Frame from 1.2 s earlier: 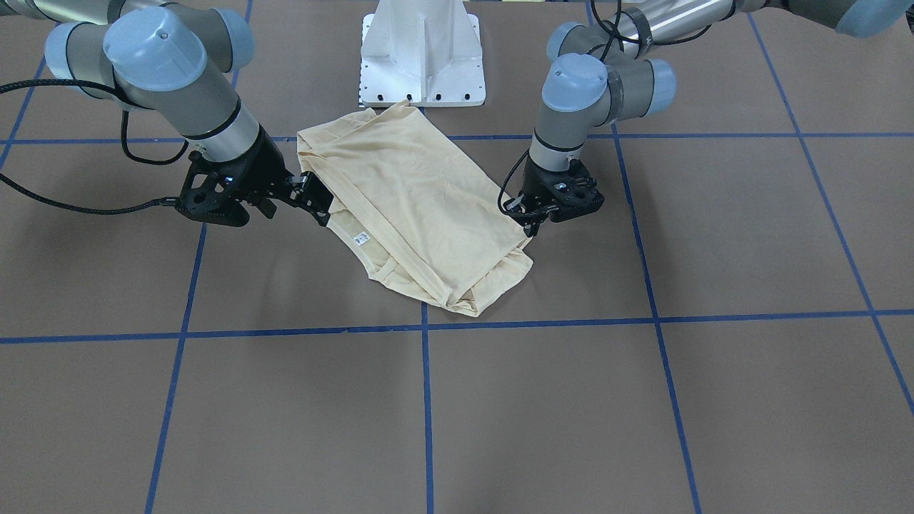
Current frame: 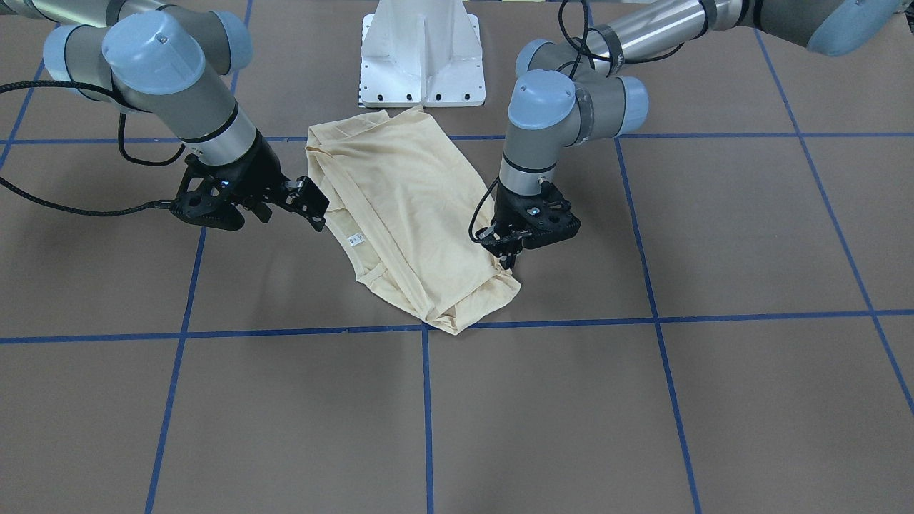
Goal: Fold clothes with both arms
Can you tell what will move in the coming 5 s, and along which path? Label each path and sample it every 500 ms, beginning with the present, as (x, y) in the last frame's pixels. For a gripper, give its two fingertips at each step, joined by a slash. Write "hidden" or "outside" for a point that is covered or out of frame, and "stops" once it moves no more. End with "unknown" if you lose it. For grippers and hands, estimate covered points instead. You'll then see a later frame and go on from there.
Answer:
cream folded shirt: (410, 218) (410, 231) (411, 243) (411, 255) (415, 259) (419, 264) stops
robot's left gripper: (507, 267)/(505, 267) (497, 303)/(495, 303) (484, 330)/(482, 330) (480, 352)/(479, 353) (493, 361)/(490, 362) (550, 357)/(505, 364) (588, 327)/(536, 329) (612, 302)/(559, 302) stops
robot's right gripper: (321, 227)/(271, 220) (319, 228)/(270, 220) (315, 228)/(266, 220) (315, 226)/(266, 219) (315, 228)/(266, 221) (313, 230)/(264, 223) (325, 226)/(274, 224) (367, 213)/(312, 216) (385, 200)/(336, 214) (394, 187)/(350, 203) (396, 183)/(354, 199)

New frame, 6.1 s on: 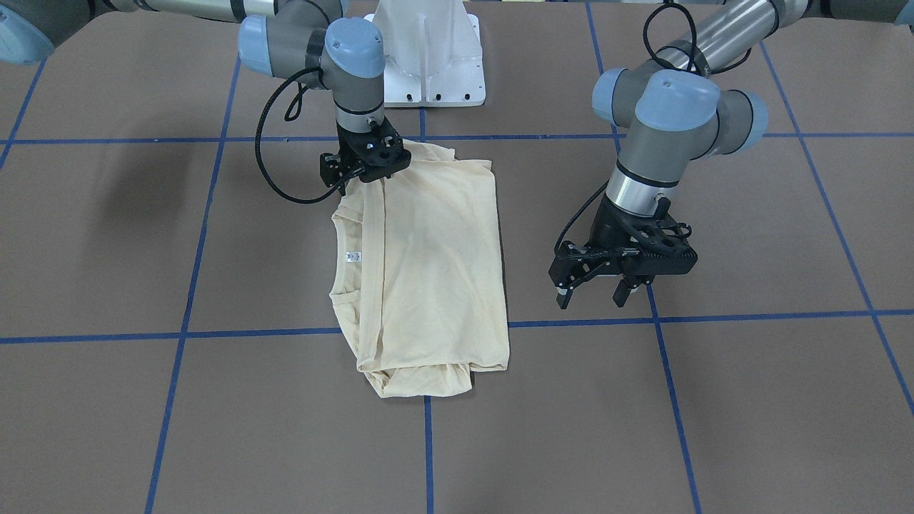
robot's right gripper: (385, 177)/(344, 193) (382, 175)/(341, 192) (376, 182)/(334, 197) (363, 191)/(320, 205) (353, 195)/(309, 209) (358, 197)/(313, 211) (385, 221)/(340, 237) (379, 237)/(333, 252) (372, 240)/(326, 255) (353, 245)/(304, 259) (338, 239)/(289, 251)

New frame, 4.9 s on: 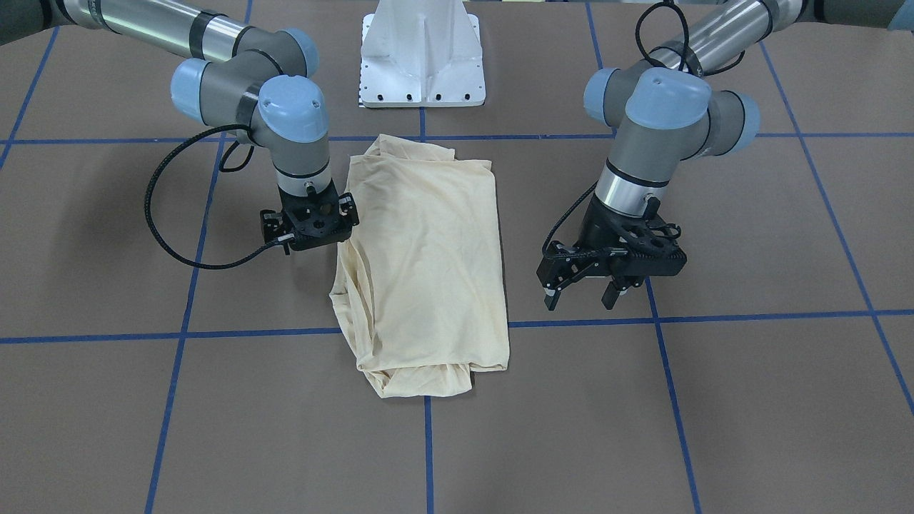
robot's right gripper: (339, 240)/(290, 252) (348, 246)/(299, 258) (370, 286)/(320, 299) (372, 303)/(322, 316) (381, 304)/(331, 317) (378, 306)/(328, 318) (372, 308)/(323, 320) (367, 311)/(316, 323) (364, 313)/(313, 325) (356, 316)/(304, 328) (339, 322)/(286, 334)

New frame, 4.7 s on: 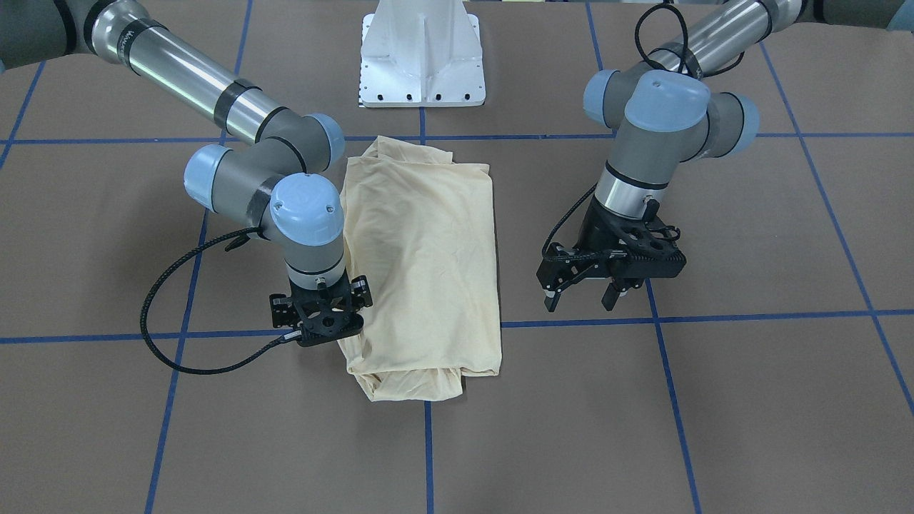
robot's left gripper: (604, 308)/(551, 308) (604, 308)/(551, 308) (602, 308)/(549, 308) (600, 303)/(546, 302) (592, 288)/(537, 282) (587, 243)/(537, 233) (565, 209)/(528, 200) (523, 182)/(489, 177) (493, 171)/(459, 169) stops
robot's right gripper: (350, 318)/(298, 330) (329, 326)/(275, 338) (312, 328)/(257, 342) (345, 322)/(289, 339) (366, 304)/(310, 321) (360, 259)/(305, 269) (357, 214)/(304, 221) (366, 195)/(315, 201) stops

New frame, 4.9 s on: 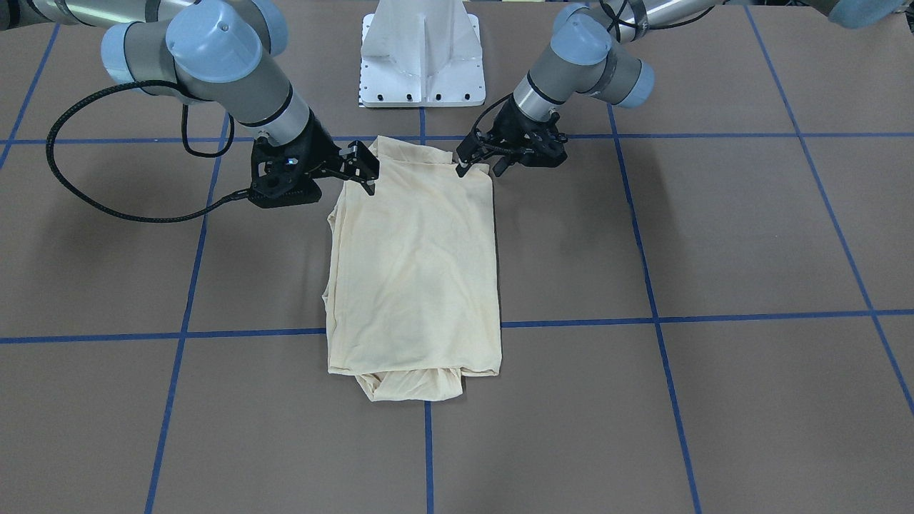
robot's left gripper: (493, 175)/(459, 175) (493, 176)/(460, 176) (491, 176)/(460, 176) (487, 174)/(459, 173) (485, 173)/(459, 173) (476, 175)/(465, 174) stops
robot's right gripper: (372, 192)/(320, 198) (371, 192)/(320, 198) (370, 193)/(319, 199) (369, 193)/(318, 200) (368, 194)/(316, 201) (367, 195)/(316, 201) (370, 193)/(319, 198) (396, 184)/(351, 175) (407, 176)/(370, 158) (401, 174)/(367, 154) (395, 172)/(362, 151)

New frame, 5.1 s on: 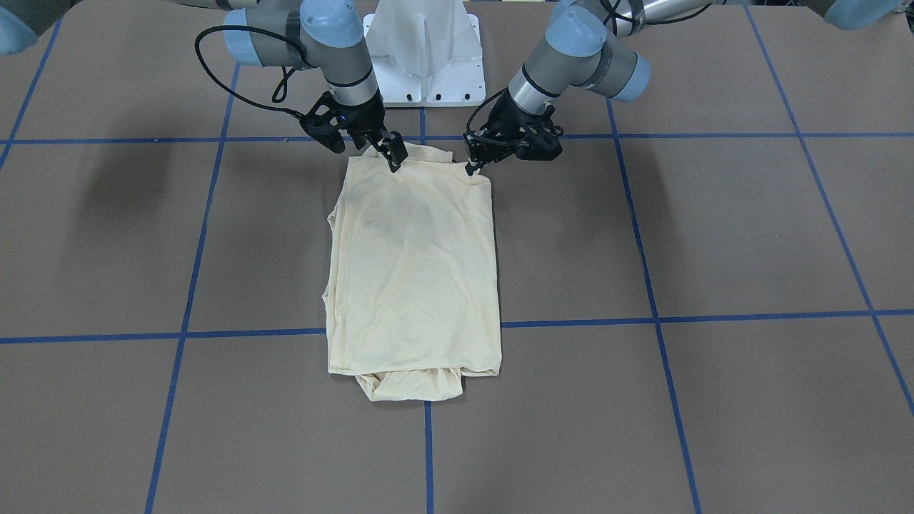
cream folded shirt: (416, 270) (416, 270) (416, 270) (416, 270) (416, 270) (416, 270) (416, 263) (416, 253) (419, 238) (423, 224) (424, 231)
robot's left gripper: (469, 174)/(468, 174) (468, 174)/(468, 174) (468, 173)/(467, 173) (468, 173)/(467, 173) (467, 173)/(467, 173) (468, 172)/(467, 172) (467, 169)/(466, 169) (459, 143)/(459, 143) (452, 105)/(451, 105) (456, 116)/(456, 115) (471, 141)/(470, 141)
robot's right gripper: (395, 170)/(363, 149) (396, 162)/(365, 141) (394, 167)/(363, 144) (392, 169)/(363, 148) (390, 168)/(369, 153) (379, 164)/(379, 163) (380, 161)/(380, 161) (382, 145)/(382, 145) (379, 123)/(378, 122) (369, 140)/(368, 140) (370, 164)/(370, 164)

